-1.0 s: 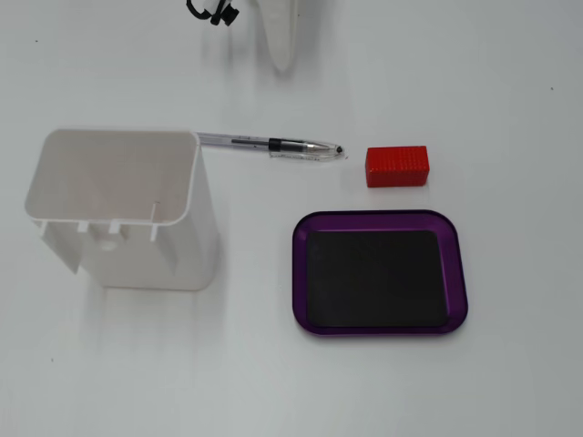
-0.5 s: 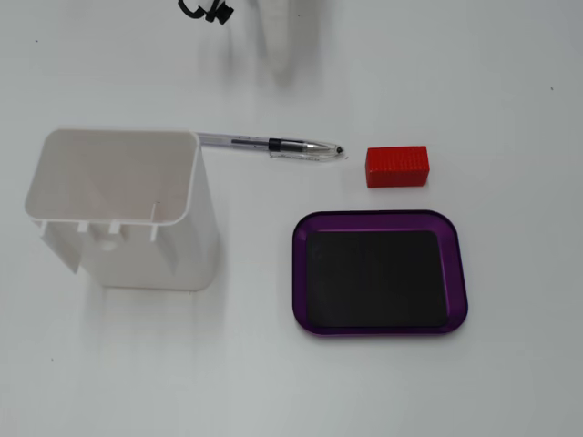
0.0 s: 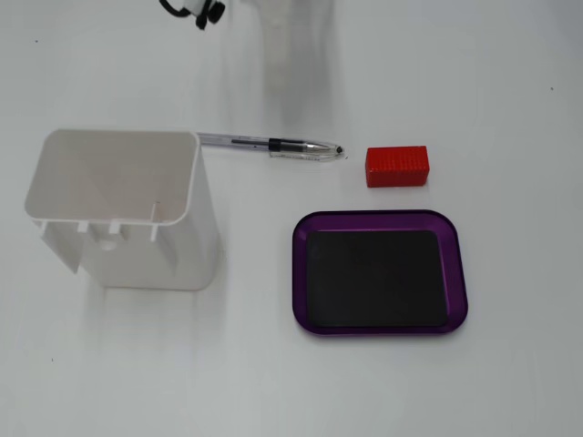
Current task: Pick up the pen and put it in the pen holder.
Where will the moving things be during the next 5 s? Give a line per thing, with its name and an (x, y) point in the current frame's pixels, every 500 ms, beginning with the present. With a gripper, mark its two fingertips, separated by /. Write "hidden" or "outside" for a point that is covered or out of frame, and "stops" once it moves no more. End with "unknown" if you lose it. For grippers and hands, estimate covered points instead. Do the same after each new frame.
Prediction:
clear pen with black grip: (250, 143) (250, 143) (250, 143) (250, 143) (250, 143) (250, 143) (250, 143) (258, 131) (236, 42) hidden (93, 39)
white robot gripper: (277, 95)/(278, 87) (278, 156)/(277, 133) (254, 177)/(257, 128) (246, 176)/(251, 122) (273, 174)/(273, 123) (270, 170)/(270, 124) (267, 166)/(266, 125) (265, 143)/(264, 123) (239, 50)/(240, 38) outside (75, 62)/(108, 66)

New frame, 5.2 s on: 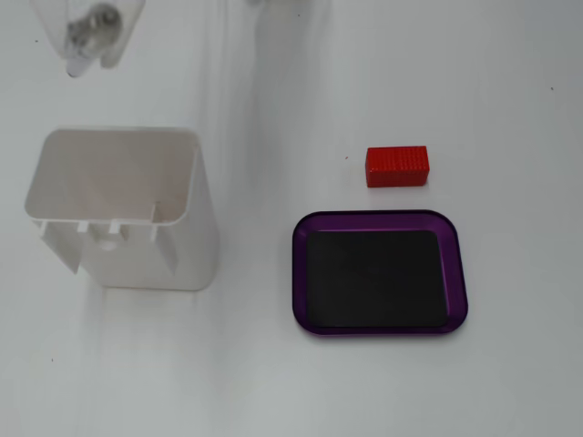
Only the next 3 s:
clear pen with black grip: (93, 39) (138, 212) (217, 397) (227, 435) stops
white robot gripper: (75, 62)/(108, 66) (70, 107)/(105, 111) (63, 106)/(107, 111) outside outside outside (297, 84)/(297, 76)

